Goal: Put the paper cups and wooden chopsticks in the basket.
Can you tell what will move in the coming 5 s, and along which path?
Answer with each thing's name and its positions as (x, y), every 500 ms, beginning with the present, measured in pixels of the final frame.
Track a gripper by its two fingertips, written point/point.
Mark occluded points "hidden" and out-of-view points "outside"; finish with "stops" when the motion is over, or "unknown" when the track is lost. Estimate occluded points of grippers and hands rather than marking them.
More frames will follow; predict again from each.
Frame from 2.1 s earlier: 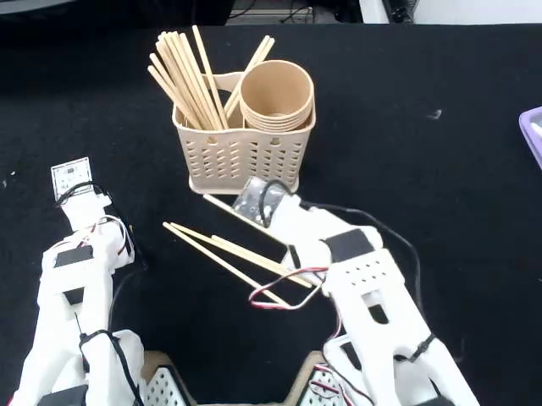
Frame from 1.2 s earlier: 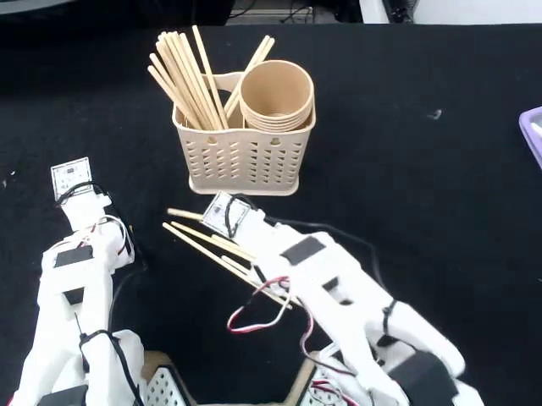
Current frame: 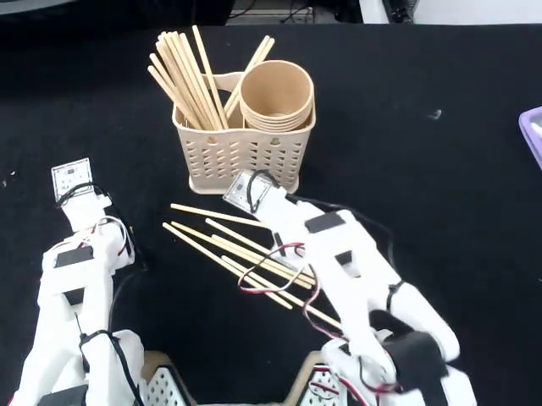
wooden chopstick: (245, 220) (246, 224) (249, 233) (252, 242) (255, 251) (255, 253) (257, 251) (255, 255) (238, 227) (241, 222) (263, 241)
wooden chopstick: (280, 269) (280, 269) (280, 269) (280, 269) (280, 269) (280, 269) (280, 269) (276, 271) (230, 246) (221, 240) (246, 254)
wooden chopstick: (272, 255) (272, 255) (272, 255) (272, 254) (273, 254) (273, 256) (274, 255) (271, 261) (248, 231) (247, 227) (268, 247)
right gripper: (273, 241)/(283, 223) (273, 240)/(278, 233) (283, 256)/(288, 249) (283, 262)/(290, 253) (283, 267)/(292, 258) (282, 268)/(290, 259) (281, 272)/(292, 259) (276, 272)/(282, 262) (269, 251)/(275, 243) (263, 241)/(269, 235) (258, 245)/(264, 238)

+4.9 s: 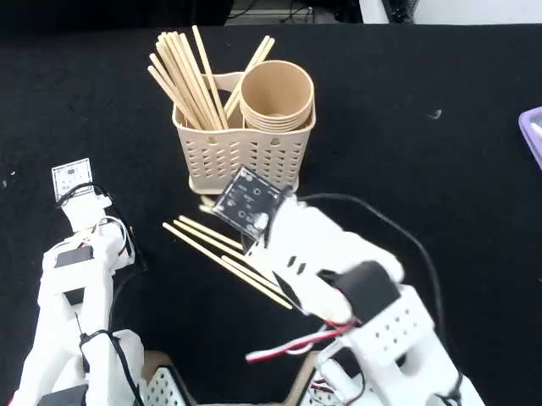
wooden chopstick: (263, 241) (217, 307) (217, 307) (217, 307) (217, 307) (217, 307) (217, 307) (217, 307) (210, 305) (203, 303) (198, 302)
wooden chopstick: (268, 247) hidden (286, 291) (293, 294) (303, 299) (297, 303) (290, 306) (284, 309) (286, 290) (289, 272) (291, 257)
right gripper: (259, 244)/(265, 237) (257, 251)/(264, 243) (258, 251)/(266, 243) (260, 255)/(271, 245) (262, 266)/(276, 250) (257, 270)/(268, 257) (252, 275)/(260, 263) (247, 279)/(252, 269) (267, 272)/(274, 260) (287, 266)/(295, 251) (299, 261)/(309, 244)

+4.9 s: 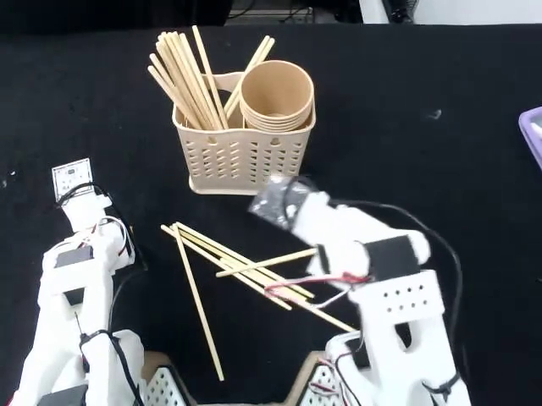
wooden chopstick: (245, 260) (245, 260) (245, 260) (245, 260) (245, 260) (245, 260) (249, 247) (253, 234) (246, 186) (213, 104) (192, 47)
wooden chopstick: (290, 257) (291, 257) (291, 256) (291, 255) (291, 255) (291, 255) (276, 246) (260, 236) (249, 189) (217, 109) (193, 51)
right gripper: (302, 261)/(312, 244) (288, 264)/(297, 247) (273, 268)/(282, 250) (258, 272)/(268, 253) (255, 269)/(263, 255) (252, 266)/(258, 256) (260, 256)/(265, 247) (267, 246)/(271, 239) (276, 217)/(282, 210) (226, 138)/(237, 130) (184, 51)/(197, 42)

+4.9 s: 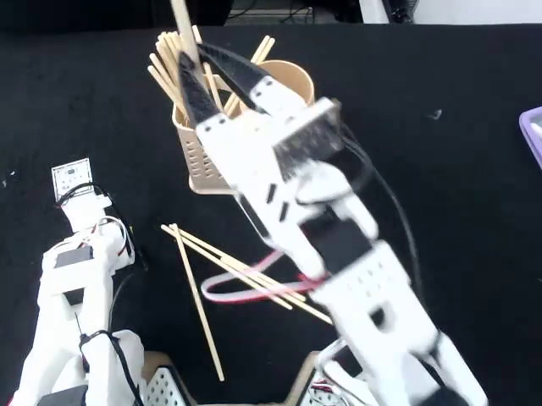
wooden chopstick: (198, 302) (198, 302) (198, 302) (198, 302) (198, 302) (198, 302) (198, 303) (198, 304) (176, 300) (177, 291) (195, 285)
wooden chopstick: (238, 262) (238, 262) (238, 262) (238, 262) (238, 262) (238, 262) (238, 262) (238, 262) (243, 255) stops
wooden chopstick: (191, 47) (193, 49) (185, 68) (190, 85) stops
wooden chopstick: (193, 51) (195, 52) (187, 72) (193, 89) stops
left gripper: (119, 243)/(108, 245) (119, 243)/(108, 245) (119, 243)/(108, 245) (119, 243)/(108, 245) (147, 243)/(125, 242) (162, 246)/(139, 245) (175, 249)/(152, 248) (187, 251)/(165, 251) (184, 243)/(172, 243) (183, 232)/(174, 232) (195, 234)/(186, 235)
right gripper: (184, 52)/(197, 43) (185, 44)/(196, 36) (189, 73)/(207, 58) (233, 83)/(259, 67) (353, 194)/(378, 189) (375, 219)/(399, 217) (373, 222)/(396, 221) (371, 226)/(394, 226) stops

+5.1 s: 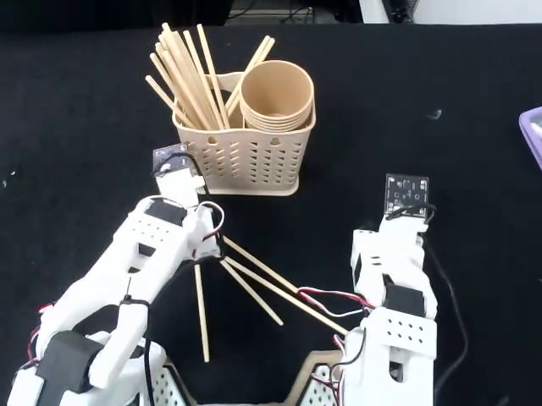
left gripper: (197, 234)/(189, 236) (193, 231)/(179, 237) (201, 237)/(173, 243) (196, 268)/(177, 242) (194, 273)/(177, 247) (175, 259)/(154, 249) (115, 242)/(94, 249) (108, 243)/(89, 253) (100, 244)/(83, 256) (94, 246)/(77, 259) (85, 247)/(68, 261)
right gripper: (370, 228)/(392, 228) (370, 228)/(392, 228) (370, 228)/(392, 228) (368, 228)/(390, 228) (368, 228)/(390, 228) (356, 230)/(378, 228) (301, 239)/(322, 226) (271, 248)/(291, 233) (242, 258)/(260, 239) (213, 269)/(229, 246) (195, 277)/(210, 253)

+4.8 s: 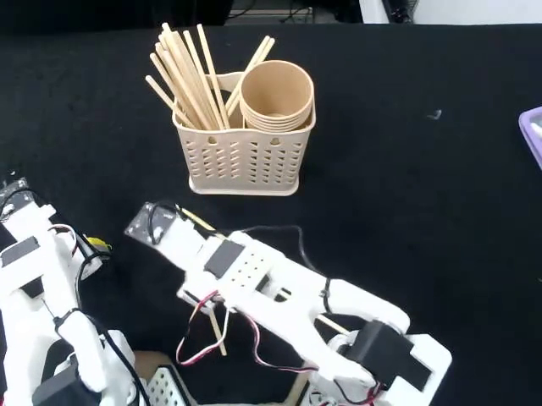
wooden chopstick: (200, 280) (200, 280) (211, 272) (222, 269) (226, 274) (225, 284) stops
wooden chopstick: (244, 253) (244, 253) hidden hidden hidden hidden (217, 261) (224, 240) (228, 249) (226, 250) (216, 266)
wooden chopstick: (289, 296) (289, 296) (289, 296) hidden hidden hidden hidden (285, 292) (283, 306) hidden (271, 302)
left gripper: (93, 247)/(76, 260) (73, 248)/(57, 263) (64, 249)/(49, 264) stops
right gripper: (195, 277)/(210, 252) (195, 277)/(210, 254) (203, 268)/(215, 251) (214, 267)/(223, 253) (220, 276)/(228, 261) (220, 284)/(230, 265) (222, 270)/(227, 260) (227, 245)/(232, 238) (229, 254)/(236, 242) (239, 272)/(248, 256) (234, 277)/(242, 262)

